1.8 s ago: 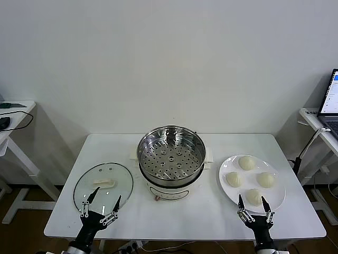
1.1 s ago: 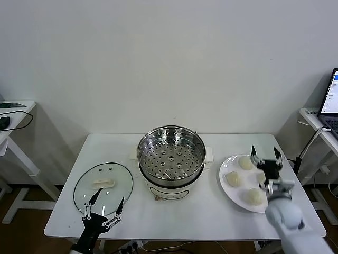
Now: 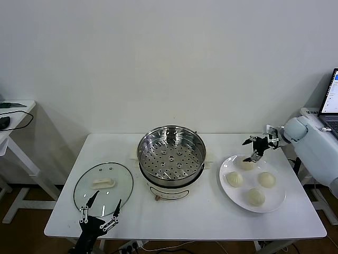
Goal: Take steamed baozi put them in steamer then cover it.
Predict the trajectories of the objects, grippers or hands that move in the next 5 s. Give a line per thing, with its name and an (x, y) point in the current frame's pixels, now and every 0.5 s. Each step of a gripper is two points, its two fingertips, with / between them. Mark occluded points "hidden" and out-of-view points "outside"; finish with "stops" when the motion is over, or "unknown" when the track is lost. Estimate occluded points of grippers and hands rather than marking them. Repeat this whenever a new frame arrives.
white baozi: (247, 162) (247, 162) (246, 162) (245, 159) (232, 142) (202, 126) (180, 133) (171, 142) (170, 143) stops
robot's right gripper: (247, 149)/(248, 165) (249, 154)/(254, 170) (250, 157)/(254, 170) (249, 156)/(253, 168) (231, 130)/(239, 142) (194, 117)/(208, 125) (172, 134)/(187, 138) (167, 142)/(181, 145) (166, 137)/(184, 141) (198, 122)/(212, 136) (229, 147)/(237, 164)

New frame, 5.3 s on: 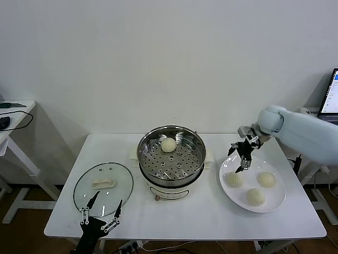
white baozi: (234, 179) (234, 179) (235, 178) (237, 174) (221, 145) (195, 149) (168, 155) (154, 159) stops
robot's right gripper: (232, 159)/(239, 175) (233, 169)/(238, 185) (235, 173)/(240, 187) (237, 168)/(242, 181) (218, 137)/(226, 150) (179, 137)/(187, 149) (159, 149)/(165, 161) (153, 153)/(161, 168) (165, 143)/(174, 160) (220, 139)/(230, 157) (255, 169)/(266, 187)

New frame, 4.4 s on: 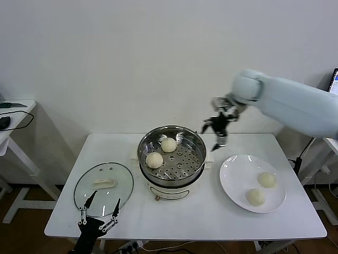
white baozi: (255, 197) (255, 197) (255, 197) (255, 197) (250, 185) (233, 159) (196, 149) (181, 163) (178, 170) stops
robot's right gripper: (212, 136)/(222, 154) (253, 166)/(264, 184) (257, 182)/(267, 201) (252, 189)/(261, 206) (250, 186)/(257, 199) (226, 150)/(238, 160) (187, 149)/(203, 153) (174, 166)/(191, 164) (173, 175)/(191, 170) (171, 167)/(191, 163) (196, 132)/(215, 142)

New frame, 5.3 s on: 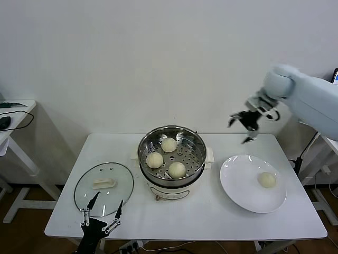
white baozi: (266, 179) (266, 179) (266, 179) (266, 179) (265, 174) (248, 153) (214, 136) (192, 142) (187, 150) (187, 153) (188, 154)
robot's left gripper: (98, 193)/(122, 202) (98, 195)/(122, 203) (99, 197)/(123, 205) (98, 196)/(122, 204) (96, 195)/(121, 203) (97, 192)/(121, 200) (96, 191)/(121, 199) (95, 190)/(119, 198) stops
robot's right gripper: (236, 130)/(248, 146) (265, 157)/(273, 174) (268, 170)/(276, 187) (267, 172)/(274, 189) (267, 173)/(273, 186) (251, 147)/(258, 160) (210, 129)/(218, 142) (191, 139)/(199, 151) (188, 146)/(196, 158) stops

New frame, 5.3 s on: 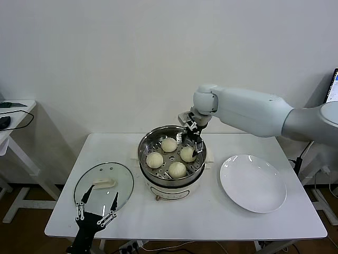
glass lid with white handle: (104, 189) (104, 189) (104, 189) (104, 189) (104, 189) (104, 189) (104, 189) (104, 189) (103, 189) (103, 189) (123, 175)
robot's left gripper: (92, 187)/(118, 195) (89, 179)/(114, 187) (86, 165)/(110, 175) (86, 166)/(102, 178) (89, 177)/(99, 188) (92, 175)/(100, 186) (94, 173)/(102, 184) (97, 169)/(104, 180) (100, 170)/(104, 177) (101, 173)/(102, 175) (83, 151)/(84, 153)
robot's right gripper: (187, 141)/(196, 157) (177, 114)/(180, 134) (218, 84)/(200, 99) (265, 123)/(243, 125) (277, 160)/(255, 157) (279, 171)/(257, 167) (279, 174)/(257, 170) (279, 175)/(257, 172) (279, 173)/(257, 169) (279, 173)/(257, 169) (276, 173)/(254, 169)

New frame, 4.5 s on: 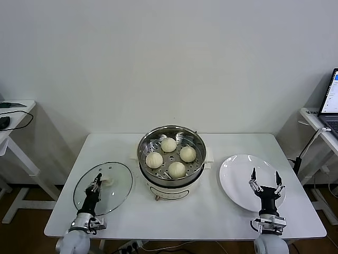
glass lid with white handle: (103, 189) (123, 175) (143, 160) (164, 146) (173, 149) (174, 150) (173, 151) stops
robot's left gripper: (101, 173)/(102, 175) (83, 151)/(84, 153) (106, 120)/(107, 122) (155, 126)/(156, 128) (172, 129)/(172, 132) (175, 130)/(175, 133) (174, 132)/(174, 134) (174, 133)/(173, 135) (174, 134)/(174, 136) (174, 132)/(174, 138) (171, 129)/(172, 143)
robot's right gripper: (279, 173)/(257, 169) (276, 173)/(254, 169) (278, 174)/(256, 170) (277, 177)/(255, 172) (275, 178)/(253, 174) (274, 178)/(252, 174) (273, 178)/(252, 175) stops

